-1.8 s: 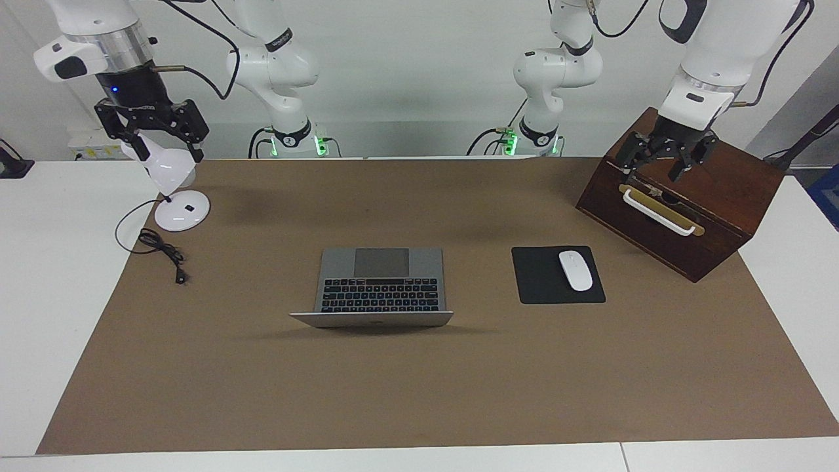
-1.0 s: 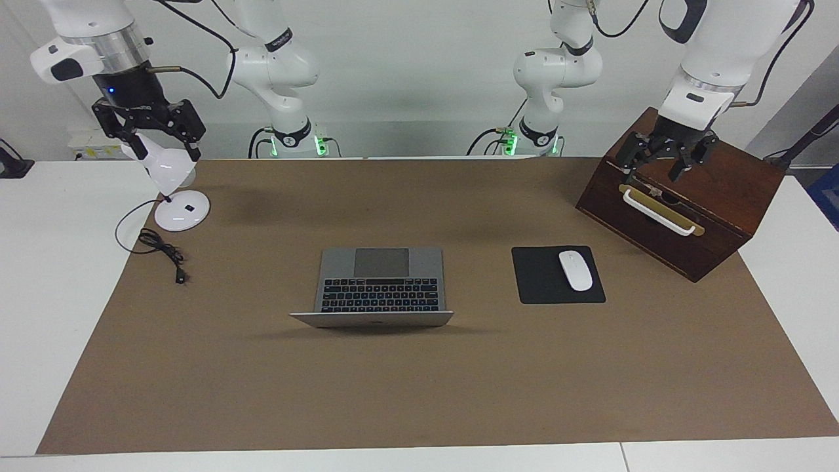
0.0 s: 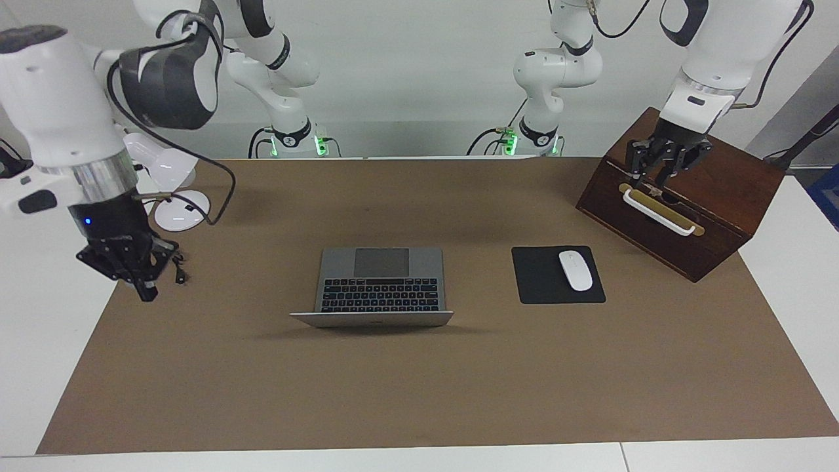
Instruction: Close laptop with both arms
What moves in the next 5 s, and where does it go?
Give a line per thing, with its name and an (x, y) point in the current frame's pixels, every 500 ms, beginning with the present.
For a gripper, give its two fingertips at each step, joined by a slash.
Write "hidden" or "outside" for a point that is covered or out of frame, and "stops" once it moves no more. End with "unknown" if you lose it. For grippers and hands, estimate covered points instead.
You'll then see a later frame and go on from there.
robot's left gripper: (636, 184)/(661, 182) (650, 188)/(651, 188) (635, 212)/(636, 212) (549, 233)/(549, 233) (476, 239)/(477, 239) (451, 254)/(451, 254) (442, 261)/(442, 261) stops
robot's right gripper: (149, 297)/(150, 297) (283, 363)/(283, 363) (319, 352)/(320, 352) (342, 341)/(343, 341) (342, 341)/(343, 341) (346, 340)/(346, 340) (349, 332)/(349, 332) (350, 316)/(351, 316) (357, 304)/(357, 304) (356, 296)/(356, 296) (356, 280)/(357, 280)

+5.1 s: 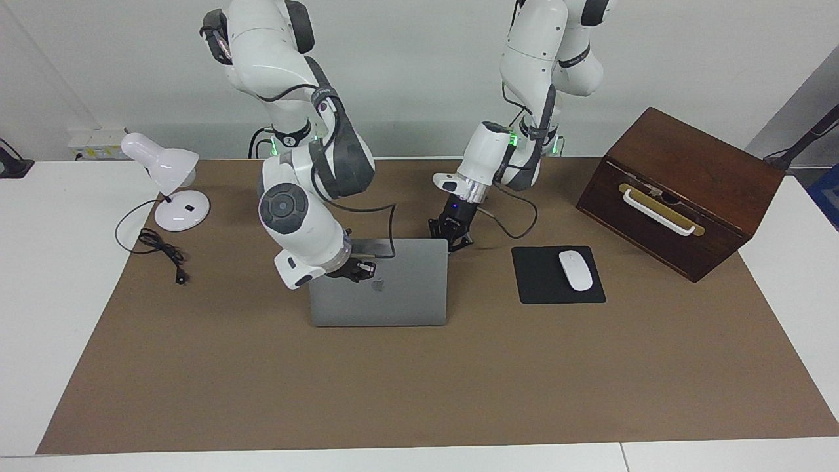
robot's left gripper: (438, 262)/(438, 263) (438, 262)/(438, 262) (438, 262)/(438, 262) (438, 262)/(439, 262) (438, 262)/(439, 262) (438, 262)/(439, 262) (445, 262)/(446, 262) (483, 238)/(483, 238) (524, 203)/(524, 204) (578, 185)/(610, 193) (630, 183)/(671, 181)
robot's right gripper: (355, 279)/(356, 279) (358, 285)/(358, 286) (358, 290)/(358, 290) (360, 293)/(360, 293) (362, 294)/(362, 294) (308, 333)/(327, 334) (156, 316)/(209, 312) (122, 197)/(180, 197) (144, 177)/(196, 178) (148, 185)/(199, 185) (144, 178)/(195, 178)

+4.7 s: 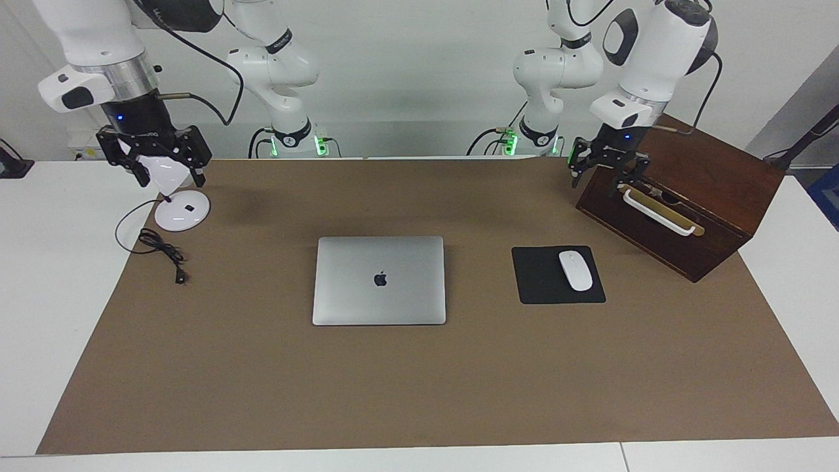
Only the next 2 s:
robot's left gripper: (603, 183)/(644, 188) (650, 180)/(692, 175) (670, 182)/(713, 176) (656, 186)/(699, 181) (655, 185)/(697, 180)

